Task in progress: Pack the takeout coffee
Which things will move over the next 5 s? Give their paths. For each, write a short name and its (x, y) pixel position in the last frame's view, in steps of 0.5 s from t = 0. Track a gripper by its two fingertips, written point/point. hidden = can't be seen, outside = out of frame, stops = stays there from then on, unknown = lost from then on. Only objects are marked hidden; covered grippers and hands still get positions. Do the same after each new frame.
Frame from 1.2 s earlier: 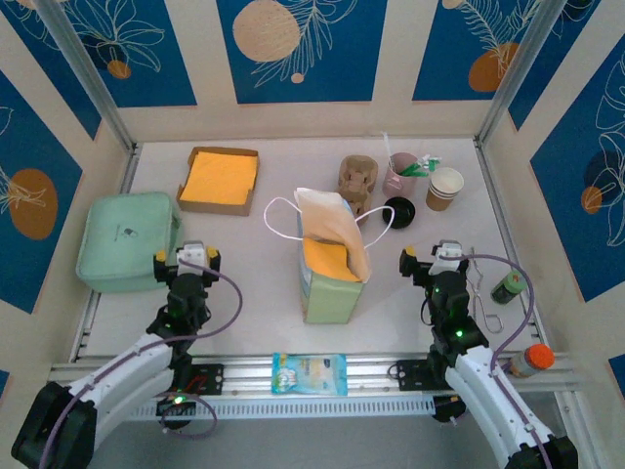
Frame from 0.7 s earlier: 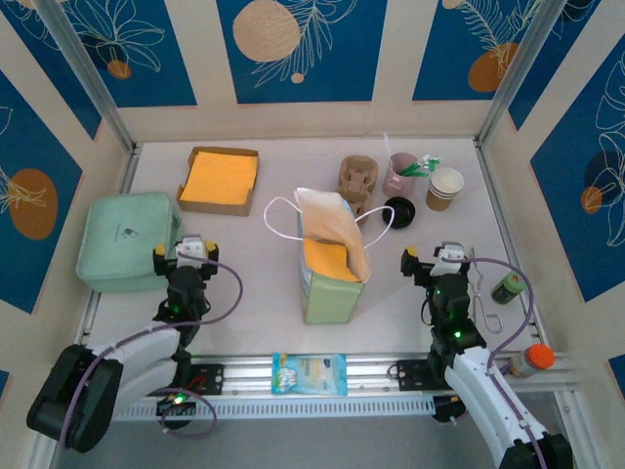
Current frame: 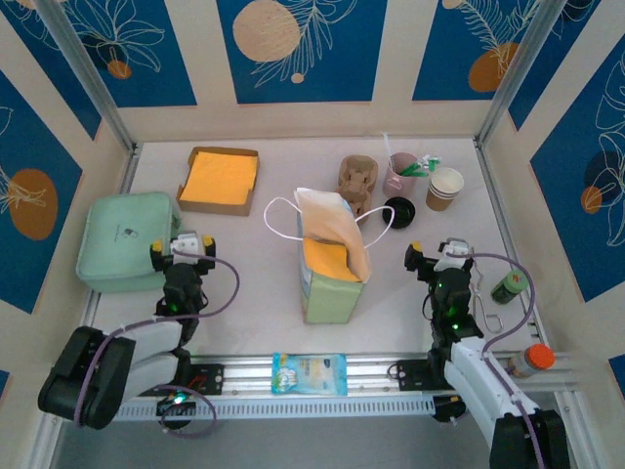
robot's left gripper: (162, 241)/(200, 237) (166, 240)/(203, 236) (167, 236)/(204, 232) (173, 233)/(209, 231) (177, 231)/(213, 230) (186, 229)/(221, 232) (190, 227)/(225, 232) (184, 215)/(217, 218) stops
robot's right gripper: (420, 244)/(455, 250) (416, 244)/(451, 250) (414, 234)/(449, 240) (411, 230)/(446, 235) (391, 232)/(424, 229) (400, 207)/(432, 206) (395, 216)/(426, 214) (397, 215)/(428, 214) (402, 216)/(434, 218) stops

